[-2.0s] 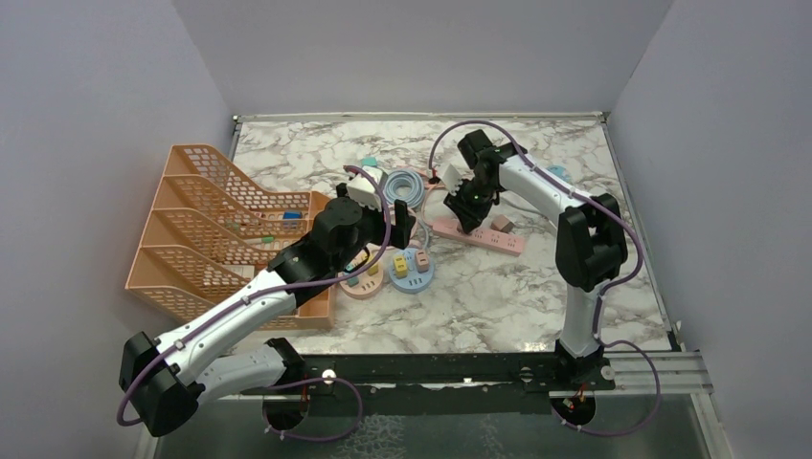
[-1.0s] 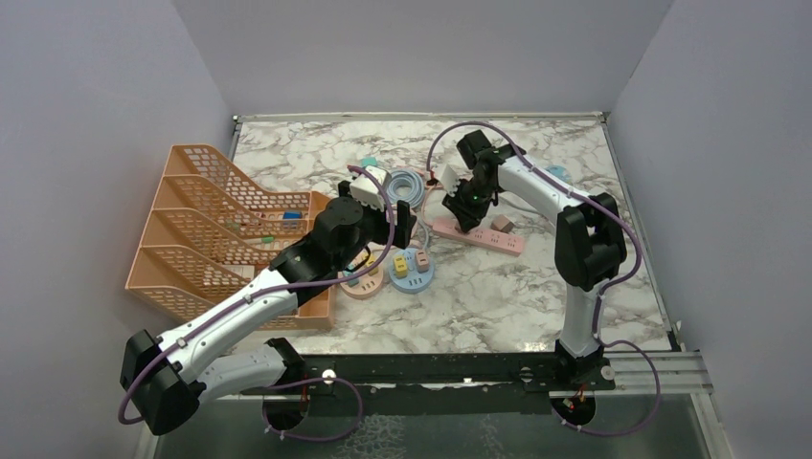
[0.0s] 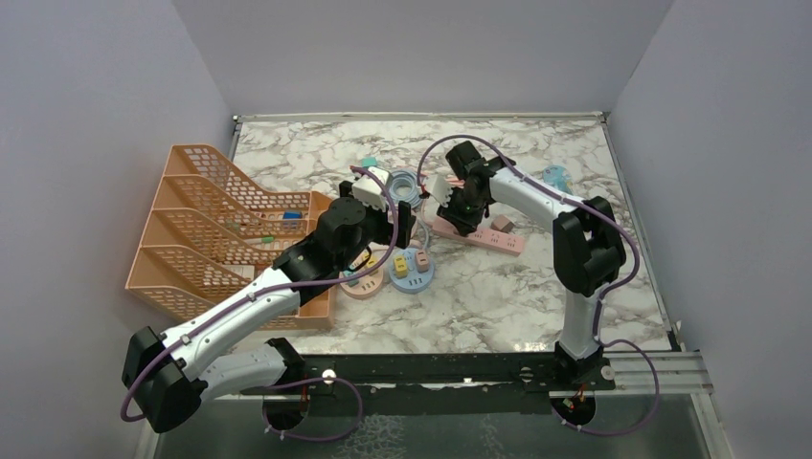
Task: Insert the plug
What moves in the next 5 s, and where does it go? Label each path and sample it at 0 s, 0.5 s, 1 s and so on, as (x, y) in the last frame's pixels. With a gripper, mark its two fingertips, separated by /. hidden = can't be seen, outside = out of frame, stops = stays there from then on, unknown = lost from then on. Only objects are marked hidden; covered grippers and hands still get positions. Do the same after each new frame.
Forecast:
dusty pink plug: (502, 224) (502, 224) (502, 224) (502, 224) (502, 224) hidden hidden hidden (504, 251) (494, 255) (485, 259)
robot's left gripper: (377, 202)/(414, 216) (376, 191)/(415, 207) (374, 189)/(413, 204) (377, 194)/(415, 204) (378, 211)/(414, 220) (386, 211)/(421, 215) (385, 214)/(420, 218) (390, 218)/(424, 222) (391, 219)/(425, 224) (395, 221)/(428, 229) (413, 237)/(442, 249)
robot's right gripper: (464, 236)/(467, 229) (463, 231)/(466, 224) (458, 225)/(474, 202) (483, 203)/(510, 193) (488, 224)/(515, 216) (497, 227)/(512, 223) (503, 219)/(519, 217) (508, 234)/(523, 237) (500, 244)/(515, 249) (485, 248)/(498, 255) (477, 243)/(487, 251)

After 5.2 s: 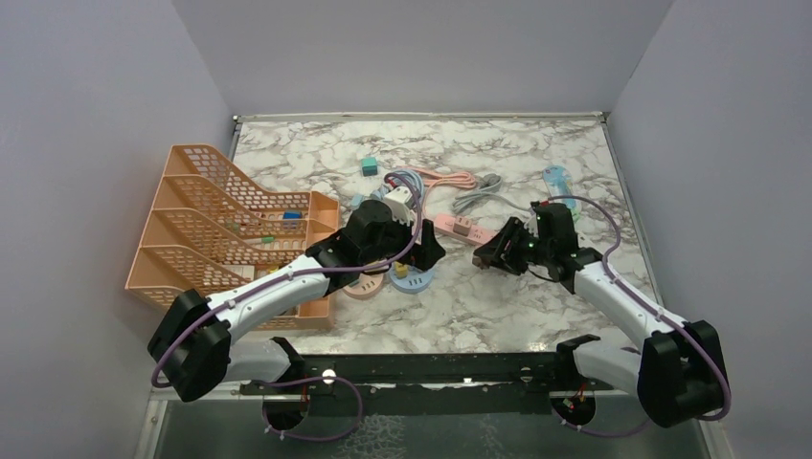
robot's left gripper: (416, 238)/(445, 251) (403, 229)/(435, 243) (352, 233)/(389, 239) (325, 238)/(359, 238) (334, 237)/(369, 237) (334, 237)/(370, 237) (306, 243)/(344, 237) (274, 253)/(303, 239) (275, 252)/(303, 239) (279, 251)/(307, 238) (330, 230)/(358, 225)
robot's right gripper: (478, 252)/(487, 260) (486, 263)/(500, 274) (489, 260)/(507, 272) (492, 252)/(512, 263) (483, 261)/(505, 274) (482, 261)/(497, 269) (484, 258)/(505, 268) (484, 257)/(505, 267) (483, 257)/(502, 266) (474, 267)/(489, 272) (467, 241)/(480, 249)

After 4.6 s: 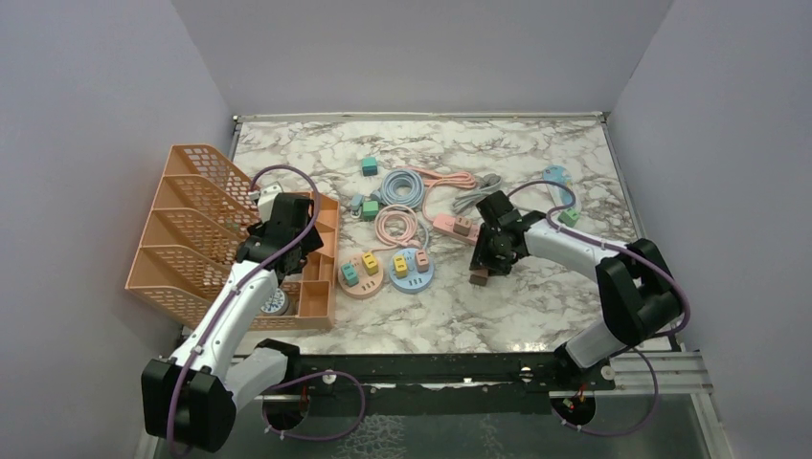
dusty pink plug: (480, 275) (469, 250) (455, 235) (451, 229) (444, 229) (443, 241) (442, 256) (439, 256) hidden hidden hidden
robot's left gripper: (280, 251)/(309, 238) (348, 226)/(376, 224) (420, 229)/(441, 239) (447, 232)/(455, 234) (441, 230)/(446, 234) (438, 243)/(440, 252) (437, 259)/(438, 269) (438, 256)/(439, 270) (393, 227)/(417, 246) (375, 223)/(404, 236) (374, 222)/(403, 235)
robot's right gripper: (475, 267)/(489, 272) (464, 237)/(476, 245) (452, 221)/(460, 231) (450, 220)/(457, 230) (443, 221)/(465, 223) (451, 262)/(454, 232) (447, 268)/(441, 248) (443, 262)/(441, 256) (457, 243)/(459, 235) (476, 233)/(480, 226) (478, 232)/(481, 225)

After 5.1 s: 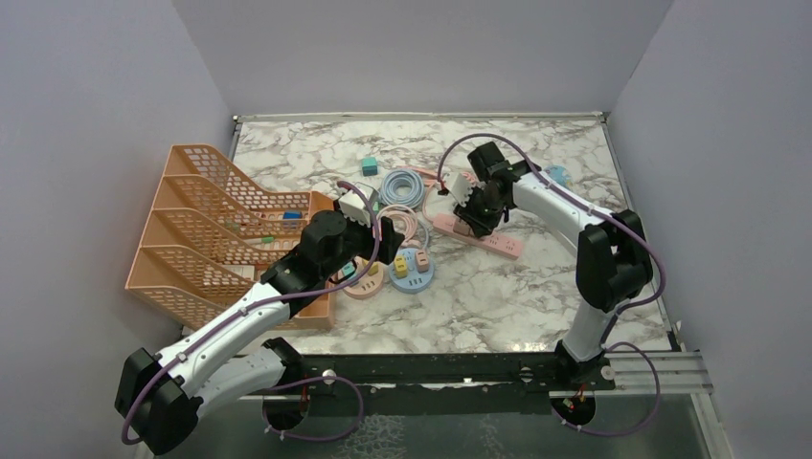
green plug: (370, 209) (370, 209) (370, 209) hidden hidden hidden hidden hidden hidden hidden (440, 238)
robot's left gripper: (374, 222)/(403, 235) (374, 222)/(403, 234) (371, 221)/(401, 233) (358, 210)/(392, 216) (357, 205)/(378, 204) (360, 213)/(380, 213) (361, 212)/(378, 211) (359, 211)/(377, 210) (361, 211)/(374, 210) (397, 222)/(410, 228) (433, 240)/(441, 253)
robot's right gripper: (478, 234)/(481, 226) (478, 235)/(481, 228) (476, 237)/(479, 230) (471, 221)/(486, 204) (470, 202)/(487, 194) (466, 201)/(482, 194) (464, 203)/(478, 198) (463, 209)/(476, 204) (462, 210)/(475, 207) (445, 224)/(461, 221) (441, 239)/(451, 239)

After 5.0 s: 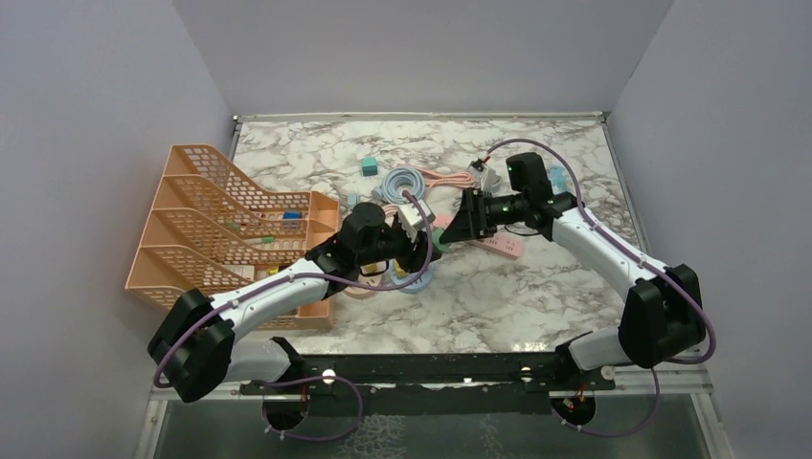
green plug: (439, 238) (454, 230) (470, 223) (483, 223) (494, 230) (496, 233) stops
robot's left gripper: (432, 240)/(440, 252) (436, 241)/(446, 260) (398, 225)/(427, 250) (384, 230)/(416, 249) (384, 227)/(416, 247) (382, 226)/(415, 245) (382, 224)/(415, 244) (381, 223)/(414, 243) (379, 221)/(412, 240) (376, 199)/(413, 210) (355, 174)/(383, 171)
robot's right gripper: (441, 239)/(451, 238) (444, 246)/(448, 246) (465, 214)/(471, 207) (492, 245)/(496, 237) (500, 243)/(504, 235) (495, 235)/(498, 227) (493, 237)/(497, 229) (493, 240)/(496, 233) (492, 242)/(495, 234) (490, 231)/(500, 215) (496, 204)/(515, 188)

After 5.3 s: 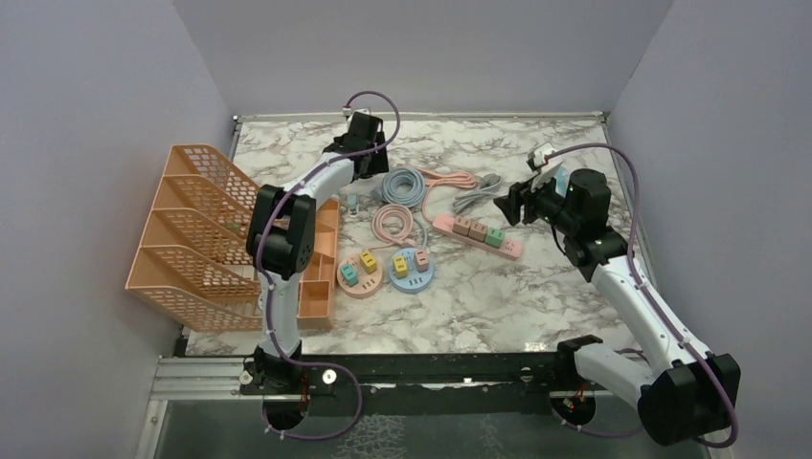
teal plug: hidden hidden hidden hidden (444, 232) (453, 241) (460, 251) (466, 242) (492, 236) (509, 243) (507, 240)
robot's left gripper: (353, 169)/(378, 166) (358, 169)/(376, 167) (360, 173)/(373, 173) (384, 167)/(398, 171) (437, 226)/(446, 240) (450, 234)/(457, 250) (456, 243)/(462, 260) (444, 231)/(462, 267) (396, 252)/(422, 282) (396, 252)/(424, 277) (396, 251)/(424, 276)
robot's right gripper: (496, 198)/(513, 187) (492, 198)/(507, 187) (488, 197)/(503, 187) (478, 198)/(490, 196) (462, 230)/(471, 229) (460, 246)/(468, 245) (458, 246)/(463, 248) (465, 237)/(469, 235) (492, 234)/(497, 228) (508, 249)/(512, 242) (509, 241)/(512, 234)

